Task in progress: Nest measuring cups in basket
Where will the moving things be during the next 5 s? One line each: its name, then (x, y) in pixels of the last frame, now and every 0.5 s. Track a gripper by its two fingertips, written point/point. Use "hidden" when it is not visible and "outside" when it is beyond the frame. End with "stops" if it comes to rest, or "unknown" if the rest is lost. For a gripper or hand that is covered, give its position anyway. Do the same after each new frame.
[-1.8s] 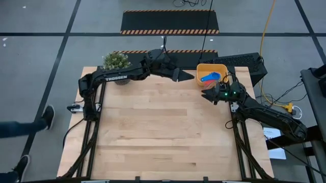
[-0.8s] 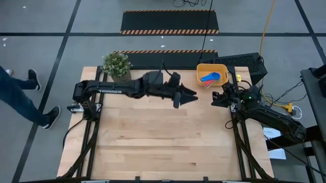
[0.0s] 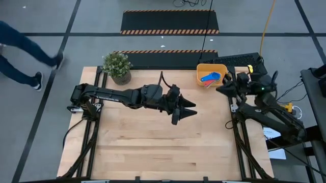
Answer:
robot's left gripper: (196, 106)/(197, 114) (171, 98)/(174, 106) (161, 95)/(164, 104) (157, 90)/(161, 98) (166, 103)/(167, 104) (162, 102)/(162, 102) (157, 94)/(157, 94) (155, 91)/(155, 91) (153, 96)/(153, 96) (141, 95)/(142, 95) (139, 98)/(139, 98)
robot's right gripper: (216, 88)/(216, 88) (224, 85)/(224, 85) (221, 82)/(221, 82) (216, 92)/(216, 92) (209, 92)/(209, 92) (205, 94)/(205, 94) (202, 98)/(202, 98) (201, 104)/(201, 104) (202, 109)/(202, 109) stops

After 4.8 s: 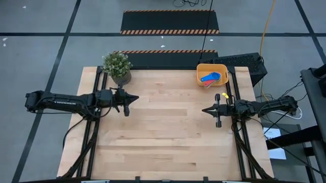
robot's left gripper: (139, 97)/(139, 97) (138, 99)/(138, 99) (135, 98)/(135, 98) (134, 99)/(134, 99) (134, 100)/(134, 100) (134, 100)/(134, 100) (134, 100)/(134, 100) (134, 101)/(134, 101) (134, 102)/(134, 103) (130, 98)/(130, 98) (126, 101)/(126, 101)
robot's right gripper: (202, 111)/(202, 111) (203, 112)/(203, 112) (204, 108)/(204, 108) (204, 109)/(204, 109) (204, 112)/(204, 112) (204, 107)/(204, 107) (203, 107)/(203, 107) (203, 107)/(203, 107) stops

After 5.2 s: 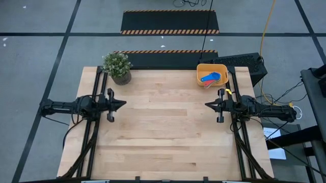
robot's left gripper: (127, 102)/(127, 103) (128, 111)/(128, 111) (128, 105)/(128, 105) (128, 105)/(128, 106) (128, 104)/(128, 106) (128, 102)/(128, 104) stops

